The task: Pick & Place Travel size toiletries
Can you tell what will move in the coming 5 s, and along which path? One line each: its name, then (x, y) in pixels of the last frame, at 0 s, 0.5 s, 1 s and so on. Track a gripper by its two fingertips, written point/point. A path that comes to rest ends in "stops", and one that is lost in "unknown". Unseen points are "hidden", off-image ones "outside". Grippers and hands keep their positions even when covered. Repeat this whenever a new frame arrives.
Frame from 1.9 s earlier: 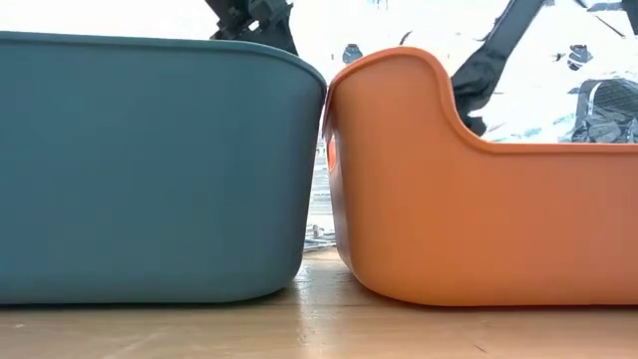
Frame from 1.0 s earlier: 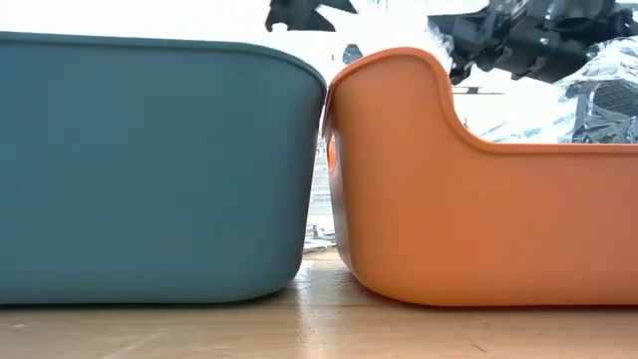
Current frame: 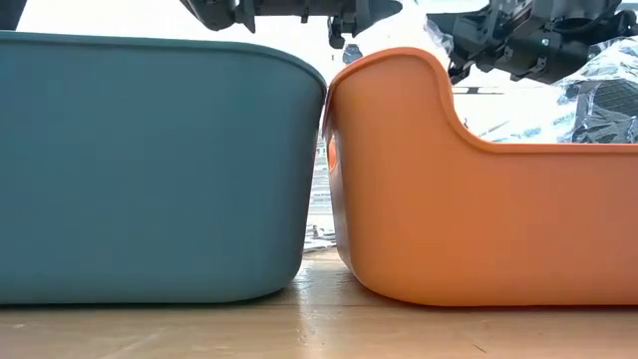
white plastic toiletry packet: (403, 42) (362, 31) (322, 20) (257, 15) hidden hidden hidden hidden hidden hidden hidden
left gripper: (403, 5)/(401, 10) (364, 3)/(361, 5) (325, 0)/(322, 1) outside (140, 115)/(136, 118) (142, 127)/(125, 131) (152, 135)/(122, 141) (189, 110)/(159, 122) (244, 85)/(224, 110) (254, 88)/(234, 113) (254, 88)/(234, 113)
right gripper: (426, 14)/(427, 19) (422, 27)/(428, 49) (418, 40)/(430, 79) (417, 45)/(431, 90) (417, 45)/(431, 90) (417, 45)/(431, 90) (417, 45)/(431, 90) (418, 47)/(431, 92) (394, 115)/(419, 150) (364, 194)/(394, 214) (369, 217)/(381, 225)

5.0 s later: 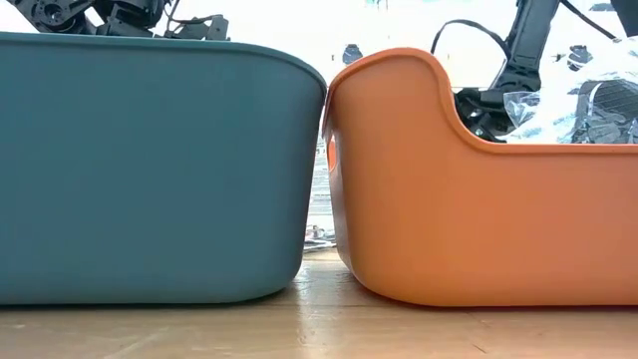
red and white toiletry packet: hidden (337, 211) (340, 146) (365, 67) (373, 50) (374, 50) (375, 50) (368, 51) (305, 76) hidden hidden
left gripper: (254, 88)/(234, 113) (253, 91)/(233, 116) (256, 84)/(238, 109) (284, 50)/(271, 75) (337, 38)/(322, 60) (372, 16)/(353, 42) (372, 20)/(367, 29) (364, 22)/(362, 27) (306, 66)/(302, 70) (230, 102)/(226, 105) (198, 156)/(194, 158)
right gripper: (369, 217)/(381, 225) (367, 209)/(372, 214) (369, 146)/(372, 150) (390, 81)/(391, 85) (393, 66)/(394, 70) (393, 66)/(394, 70) (394, 64)/(395, 72) (399, 57)/(400, 91) (399, 68)/(401, 108) (399, 75)/(402, 115) (399, 75)/(402, 115)

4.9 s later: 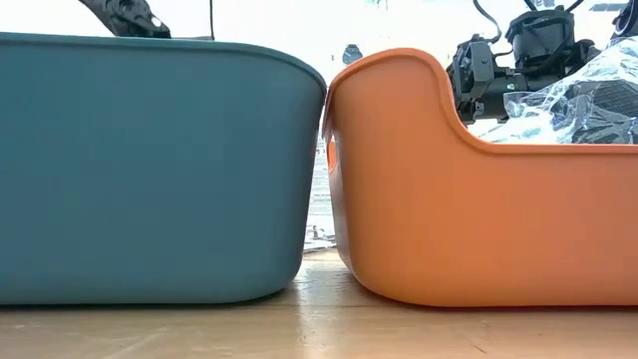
left gripper: (199, 155)/(195, 157) (191, 163)/(181, 166) (200, 162)/(171, 168) (215, 130)/(185, 139) (264, 120)/(237, 135) (290, 186)/(269, 197) (311, 200)/(292, 211) (322, 163)/(303, 175) (318, 109)/(298, 130) (306, 100)/(284, 121) (301, 105)/(279, 125)
right gripper: (399, 75)/(402, 115) (399, 75)/(402, 115) (399, 75)/(402, 115) (388, 81)/(395, 121) (354, 140)/(377, 175) (354, 158)/(378, 189) (354, 165)/(379, 194) (349, 178)/(377, 203) (332, 210)/(370, 222) (321, 222)/(362, 231) (334, 212)/(357, 218)

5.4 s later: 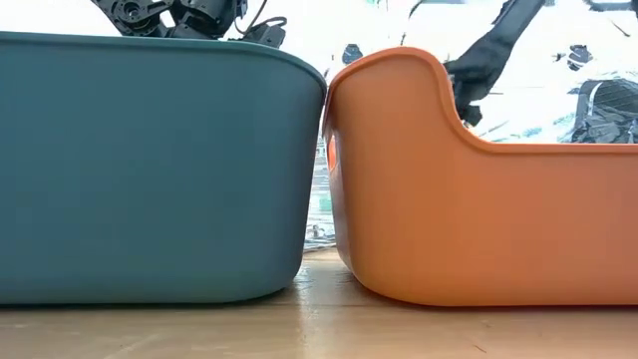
teal and white toiletry packet: (334, 203) hidden hidden hidden (410, 48) (411, 48) (409, 49) (405, 52) (354, 60) hidden hidden
left gripper: (301, 105)/(279, 125) (303, 98)/(281, 120) (333, 45)/(323, 67) (377, 27)/(358, 54) (421, 10)/(394, 41) (433, 17)/(422, 32) (431, 27)/(429, 33) (426, 35)/(424, 39) (346, 51)/(343, 56) (247, 93)/(243, 97) (156, 120)/(152, 123)
right gripper: (351, 201)/(355, 204) (397, 142)/(400, 146) (417, 72)/(418, 76) (415, 65)/(416, 69) (414, 59)/(415, 63) (414, 57)/(415, 61) (414, 56)/(418, 72) (416, 56)/(425, 90) (417, 71)/(431, 111) stops

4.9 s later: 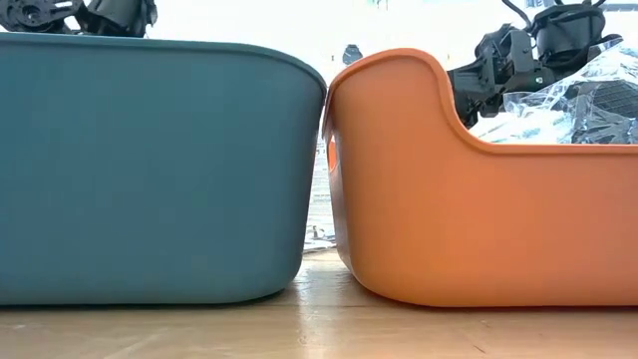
left gripper: (159, 115)/(155, 118) (144, 140)/(136, 143) (145, 147)/(127, 151) (165, 129)/(136, 137) (189, 122)/(159, 132) (204, 128)/(174, 138) (210, 136)/(180, 146) (226, 138)/(196, 148) (285, 82)/(266, 105) (320, 64)/(307, 84) (345, 59)/(337, 71)
right gripper: (419, 75)/(433, 115) (419, 79)/(433, 119) (419, 87)/(435, 126) (411, 117)/(431, 151) (384, 175)/(411, 199) (369, 207)/(396, 223) (375, 213)/(387, 221) (368, 173)/(371, 177) (377, 93)/(379, 97) (381, 74)/(383, 84) (382, 71)/(384, 89)

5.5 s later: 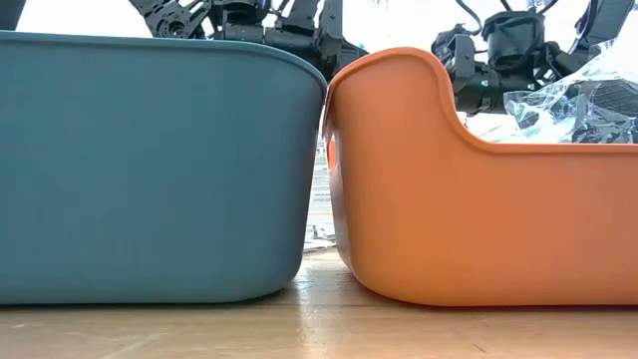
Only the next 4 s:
left gripper: (371, 54)/(368, 59) (294, 92)/(290, 96) (242, 112)/(230, 116) (191, 132)/(170, 137) (159, 142)/(132, 147) (166, 131)/(136, 137) (181, 121)/(151, 129) (216, 127)/(187, 136) (253, 138)/(223, 148)
right gripper: (383, 68)/(385, 94) (385, 68)/(389, 108) (385, 67)/(389, 107) (385, 66)/(389, 106) (386, 68)/(390, 108) (387, 70)/(391, 110) (381, 87)/(390, 125) (365, 164)/(391, 192) (369, 207)/(392, 222)

